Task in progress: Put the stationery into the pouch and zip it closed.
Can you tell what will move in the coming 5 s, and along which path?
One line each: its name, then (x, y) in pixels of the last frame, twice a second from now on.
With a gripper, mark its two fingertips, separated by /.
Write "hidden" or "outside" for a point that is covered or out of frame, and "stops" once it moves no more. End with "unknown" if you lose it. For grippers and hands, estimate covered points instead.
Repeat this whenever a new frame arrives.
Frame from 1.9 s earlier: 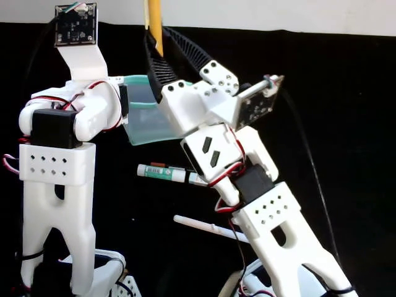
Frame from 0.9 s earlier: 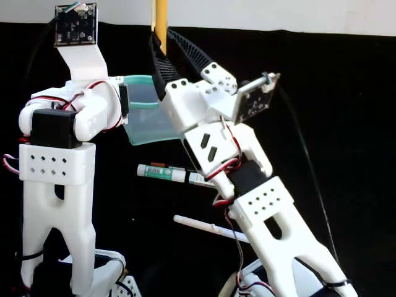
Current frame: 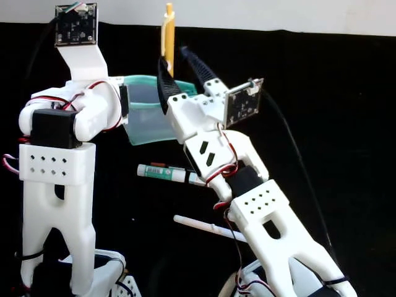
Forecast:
yellow pen: (169, 43) (142, 122) (165, 130) stops
right gripper: (161, 57)/(183, 48) (161, 56)/(193, 44) (165, 37)/(201, 25) (175, 63)/(213, 48) (189, 110)/(225, 94) (203, 147)/(236, 132) (210, 192)/(237, 176) (207, 220)/(226, 200) (204, 236)/(217, 215) (206, 234)/(215, 220) (208, 232)/(213, 223)

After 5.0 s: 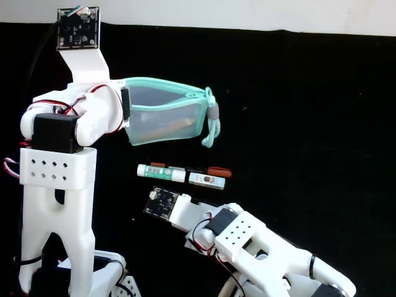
translucent pouch with mint zipper: (166, 111) (166, 111) (166, 111) (166, 111) (166, 111) (166, 111) (165, 111) (163, 110) (161, 109) (159, 109) (157, 108)
white pen: hidden hidden (199, 175) (197, 165) (193, 146) (187, 112) (167, 70) (146, 27) (139, 24) (135, 32) (135, 51)
left gripper: (123, 108)/(123, 101) (123, 108)/(123, 101) (123, 108)/(123, 101) (123, 108)/(123, 101) (123, 108)/(123, 101) (123, 108)/(123, 101) (120, 107)/(120, 101) (118, 107)/(118, 100) (116, 106)/(115, 99) (113, 106)/(112, 99) (110, 105)/(109, 98)
right gripper: (208, 232)/(213, 223) (206, 217)/(212, 209) (194, 178)/(202, 171) (189, 165)/(200, 159) (182, 142)/(195, 136) (173, 103)/(189, 97) (151, 59)/(168, 53) (130, 14)/(147, 9) (125, 15)/(141, 9) (123, 26)/(139, 21) (126, 48)/(141, 42)

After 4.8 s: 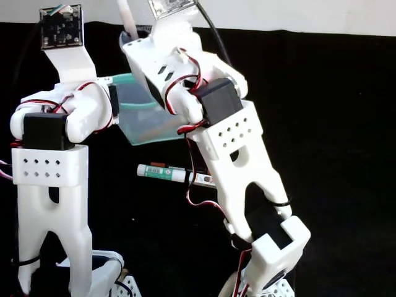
white pen: (133, 36) (138, 74) hidden hidden (157, 125) stops
left gripper: (111, 105)/(111, 98) (107, 105)/(106, 98) (109, 105)/(108, 98) (103, 104)/(102, 97) (101, 104)/(100, 97) (101, 105)/(100, 98) (104, 105)/(102, 99) (107, 106)/(105, 99) stops
right gripper: (123, 33)/(138, 27) (131, 70)/(145, 65) (130, 106)/(152, 92) (139, 113)/(168, 95) (162, 130)/(193, 114) (186, 179)/(212, 162) (186, 192)/(208, 173) (180, 194)/(198, 173) (175, 194)/(188, 172) (170, 189)/(179, 168) (168, 184)/(173, 167)

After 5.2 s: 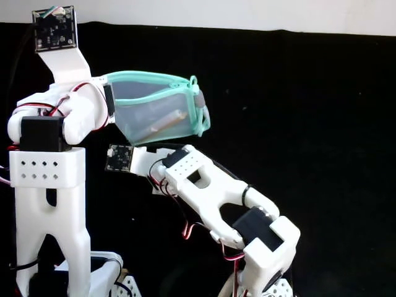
green and white glue stick: hidden hidden (159, 171) (163, 156) (169, 147) (173, 116) (161, 78) (143, 48) (120, 25) (109, 18) (116, 37)
right gripper: (167, 183)/(172, 168) (165, 183)/(171, 168) (164, 180)/(172, 167) (165, 169)/(176, 157) (168, 158)/(181, 146) (165, 122)/(183, 111) (152, 85)/(173, 76) (130, 51)/(153, 45) (102, 20)/(126, 17) (89, 11)/(113, 9) (101, 37)/(122, 31)

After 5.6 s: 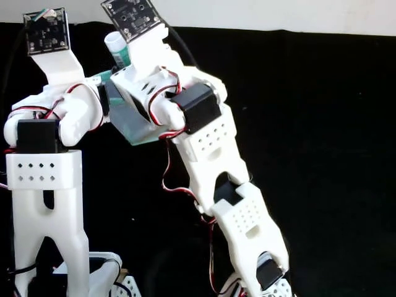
green and white glue stick: (124, 59) (122, 60) (121, 61) (124, 59) (123, 59) (127, 75) (136, 100) (145, 122) stops
right gripper: (114, 67)/(133, 58) (117, 72)/(134, 62) (119, 77)/(136, 66) (121, 77)/(142, 63) (122, 75)/(148, 60) (129, 72)/(158, 57) (140, 68)/(171, 53) (153, 74)/(185, 58) (173, 133)/(200, 117) (188, 181)/(209, 165) (193, 201)/(208, 184)

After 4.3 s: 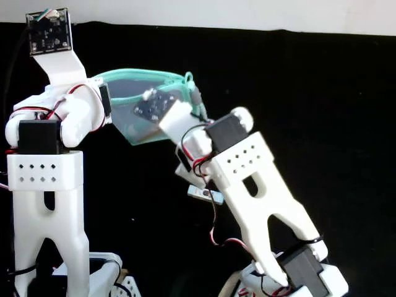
eraser in light blue sleeve: (205, 194) hidden hidden hidden hidden hidden hidden (168, 78) (135, 46) (118, 55) (124, 66)
right gripper: (185, 168)/(209, 152) (192, 201)/(209, 183) (194, 200)/(205, 185) (196, 199)/(202, 187) (192, 190)/(200, 180) (186, 168)/(197, 159) (176, 125)/(192, 118) (155, 73)/(174, 65) (120, 41)/(139, 31) (106, 53)/(122, 44) (113, 65)/(129, 56)

